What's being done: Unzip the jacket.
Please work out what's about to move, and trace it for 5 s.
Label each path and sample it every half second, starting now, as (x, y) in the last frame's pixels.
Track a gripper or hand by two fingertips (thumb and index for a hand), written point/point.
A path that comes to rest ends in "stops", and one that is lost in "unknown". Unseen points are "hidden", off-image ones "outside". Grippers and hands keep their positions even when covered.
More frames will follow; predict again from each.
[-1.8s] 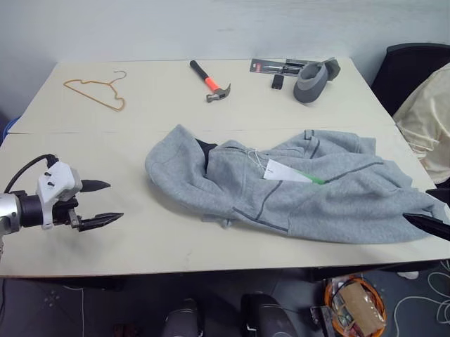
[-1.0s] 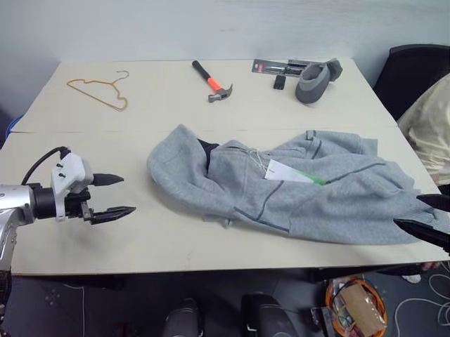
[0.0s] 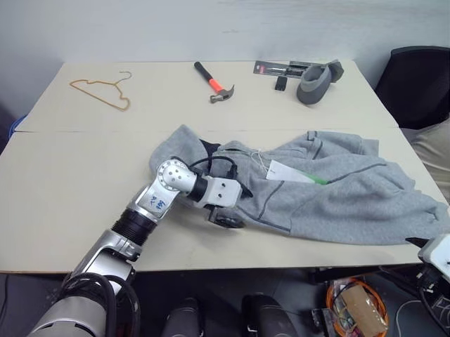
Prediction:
grey hooded jacket: (296, 186) (298, 187) (294, 186) (291, 194) (288, 201) (288, 200) (282, 199) (275, 203) (269, 217) (261, 225) (252, 222)
white and green paper tag: (294, 174) (293, 179) (290, 178) (285, 190) (280, 201) (281, 201) (279, 200) (270, 206) (251, 222) (239, 236) (237, 246)
left gripper: (253, 197)/(245, 225) (246, 209)/(243, 215) (246, 206)/(243, 212) (231, 213)/(228, 219) (220, 219)/(217, 223) (222, 218)/(219, 222) (222, 215)/(218, 220) (212, 217)/(209, 222) (192, 223)/(188, 228) (176, 235)/(172, 240) (169, 237)/(160, 255)
right gripper: (405, 239)/(380, 267) (410, 228)/(385, 254) (398, 216)/(386, 233) (364, 277)/(357, 288) (335, 321)/(331, 332) (378, 246)/(372, 271) (390, 196)/(391, 221) (371, 216)/(376, 224) (362, 263)/(366, 274) (362, 285)/(366, 296) (372, 263)/(377, 282)

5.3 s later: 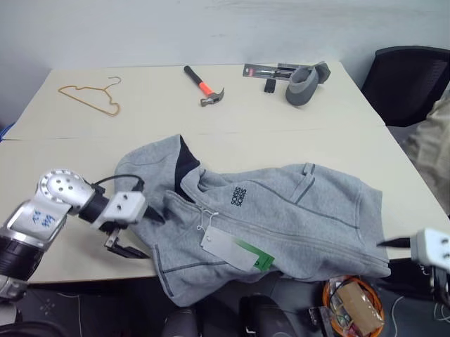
grey hooded jacket: (250, 218) (251, 220) (249, 220) (245, 217) (232, 204) (228, 204) (230, 204) (244, 208) stops
white and green paper tag: (236, 250) (237, 250) (230, 248) (227, 244) (219, 225) (216, 227) (219, 227) (230, 225) (233, 216) (237, 206) (239, 197)
left gripper: (165, 222)/(150, 258) (212, 152)/(201, 179) (202, 171)/(194, 188) (189, 170)/(190, 179) (159, 151)/(164, 157) (154, 152)/(161, 161) (153, 153)/(159, 170) (168, 179)/(160, 212) (176, 177)/(167, 210) (183, 175)/(175, 207) (190, 176)/(181, 206)
right gripper: (376, 245)/(378, 279) (352, 154)/(340, 179) (337, 162)/(327, 178) (319, 154)/(313, 159) (287, 120)/(284, 126) (287, 119)/(284, 124) (294, 122)/(288, 134) (240, 202)/(236, 237) (242, 194)/(234, 226) (245, 187)/(233, 216) (242, 184)/(232, 205)
human hand: outside outside outside outside (425, 149)/(423, 157) (430, 146)/(428, 153) (432, 151)/(430, 157) (446, 169)/(444, 174) (443, 169)/(440, 174) (440, 169)/(437, 174) (440, 169)/(436, 174)

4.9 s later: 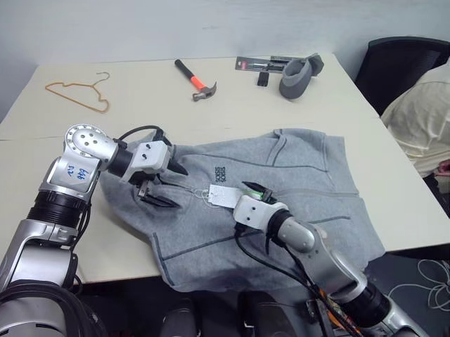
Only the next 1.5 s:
grey hooded jacket: (244, 208) (248, 209) (255, 211) (262, 212)
white and green paper tag: (238, 198) (246, 192) (295, 164) (444, 168)
left gripper: (188, 175)/(179, 206) (194, 180)/(188, 209) (203, 176)/(202, 205) (200, 176)/(200, 204)
right gripper: (242, 182)/(230, 207) (241, 192)/(239, 197) (298, 161)/(295, 166) outside
human hand: (439, 168)/(435, 173) (442, 173)/(439, 178) (445, 181)/(443, 186) (446, 179)/(444, 184)

